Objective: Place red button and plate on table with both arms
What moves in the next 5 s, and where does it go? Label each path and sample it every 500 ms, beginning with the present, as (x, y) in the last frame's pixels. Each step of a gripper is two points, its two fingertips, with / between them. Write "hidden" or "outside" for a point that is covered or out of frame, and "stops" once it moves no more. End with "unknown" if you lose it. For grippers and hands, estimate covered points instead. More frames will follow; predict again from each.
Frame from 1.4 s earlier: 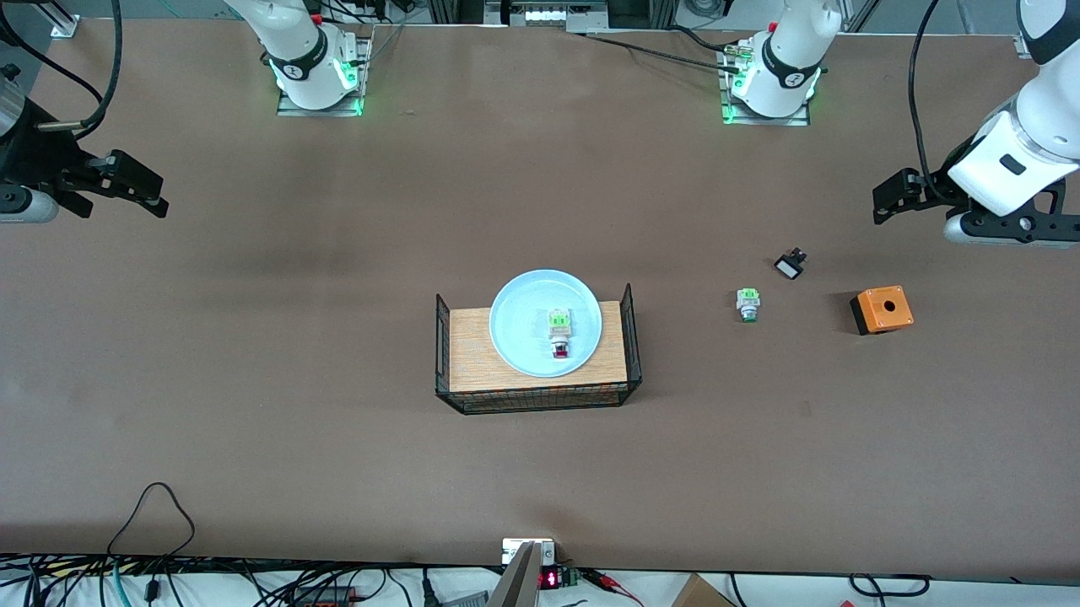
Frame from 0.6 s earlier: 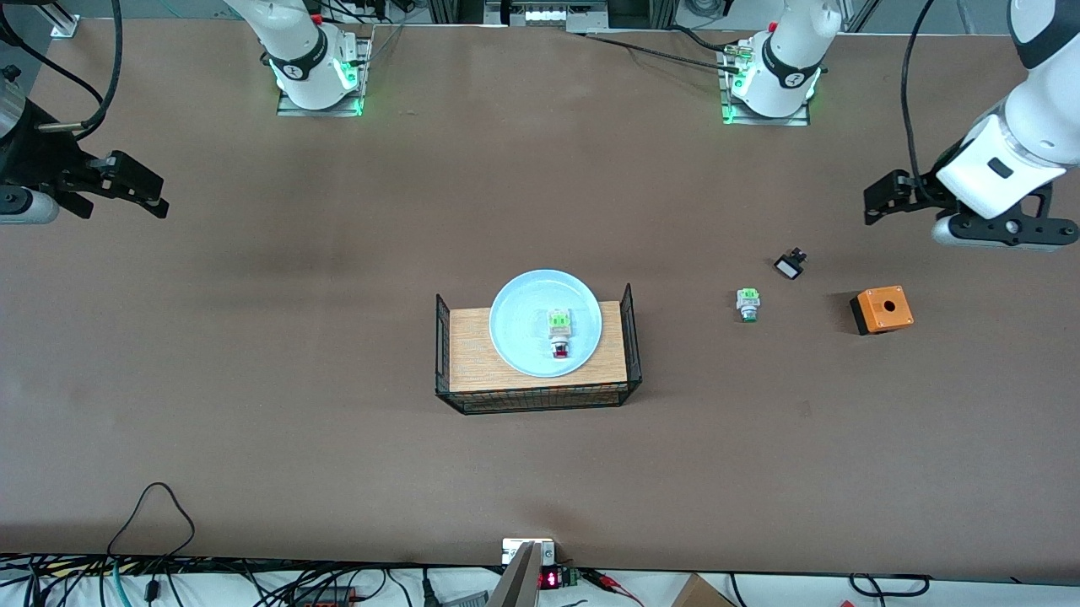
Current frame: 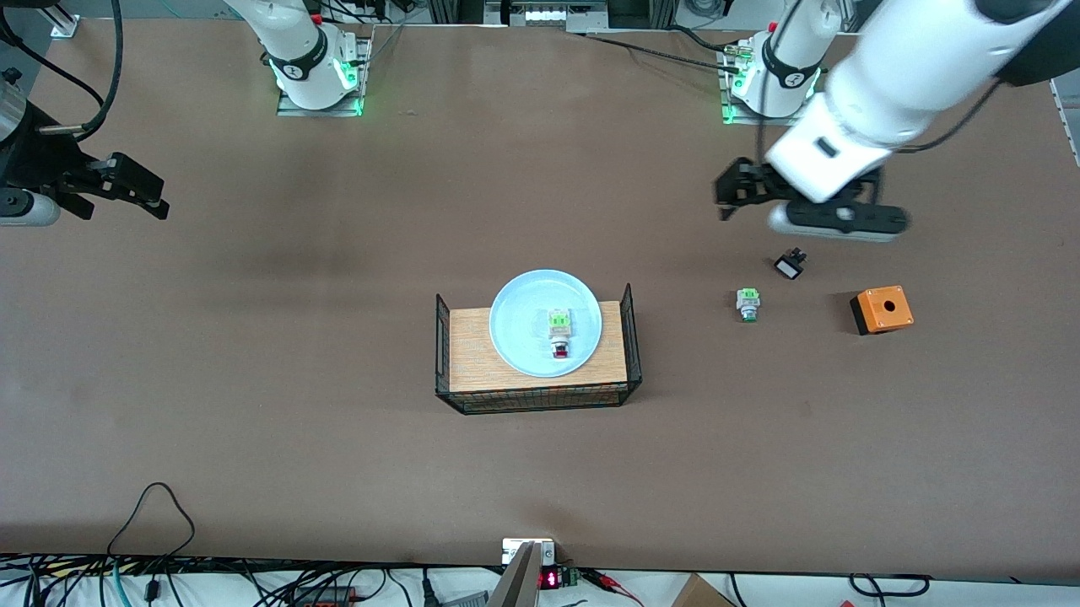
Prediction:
red push button with green and white body: (560, 332) (560, 332) (560, 332) (560, 332) (560, 332) (560, 332) (566, 318) (629, 314) (744, 330) (826, 345) (816, 355)
robot's left gripper: (724, 214)/(790, 220) (617, 228)/(680, 236) (561, 269)/(620, 267) (526, 306)/(581, 305) (535, 326)/(588, 323) (533, 332)/(578, 329) (549, 328)/(571, 326) (591, 274)/(616, 270) (733, 300)/(761, 301) (824, 336)/(849, 341) (810, 353)/(832, 358)
robot's right gripper: (94, 213)/(163, 213) (93, 213)/(163, 214) (93, 213)/(162, 214) (92, 213)/(161, 214) (91, 213)/(161, 214) (91, 214)/(160, 215) (90, 215)/(159, 216) (93, 216)/(162, 218) (145, 225)/(212, 216) (254, 219)/(314, 194) (389, 198)/(437, 159)

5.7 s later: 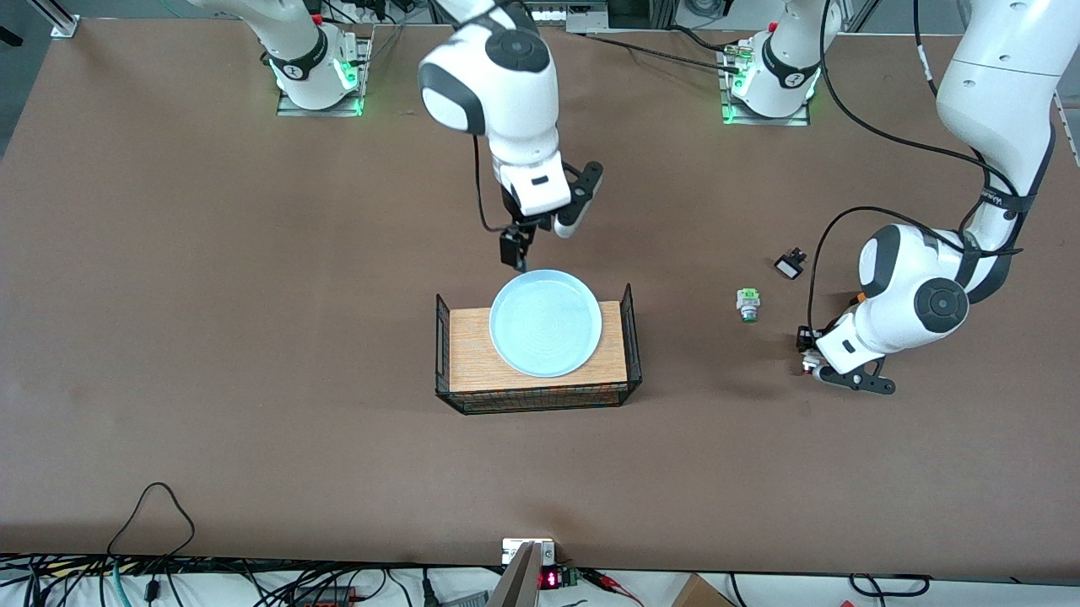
light blue plate: (545, 322) (545, 322) (544, 328) (539, 331) (525, 304) (455, 266) (349, 270) (282, 282) (287, 283) (293, 280) (297, 280)
robot's left gripper: (802, 348)/(821, 352) (798, 348)/(835, 356) (830, 330)/(884, 343) (871, 296)/(935, 309) (893, 247)/(964, 255) (885, 236)/(953, 243) stops
robot's right gripper: (519, 267)/(542, 229) (537, 297)/(554, 260) (547, 296)/(555, 277) (552, 288)/(552, 287) (558, 264)/(558, 264) (500, 219)/(500, 218) (375, 253)/(376, 253) (337, 273)/(338, 273) (329, 284)/(330, 284) (335, 280)/(340, 280) (320, 284)/(349, 285)

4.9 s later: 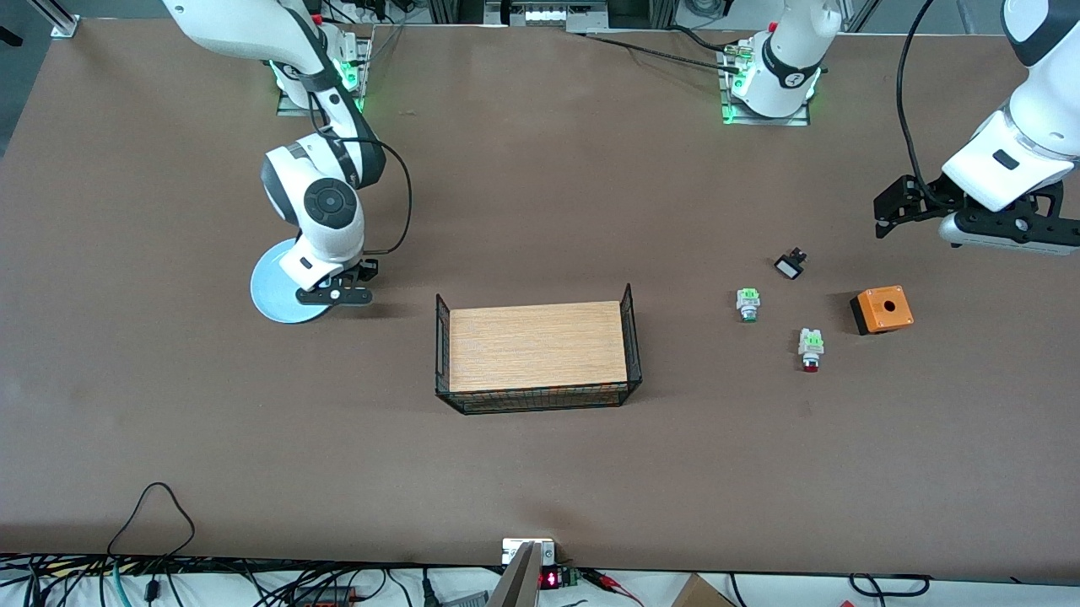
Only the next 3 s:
robot's right gripper: (326, 282)/(348, 283) (285, 281)/(334, 285) (228, 269)/(279, 269) (171, 239)/(228, 233) (143, 201)/(204, 201) (154, 187)/(217, 188) (122, 213)/(188, 217)

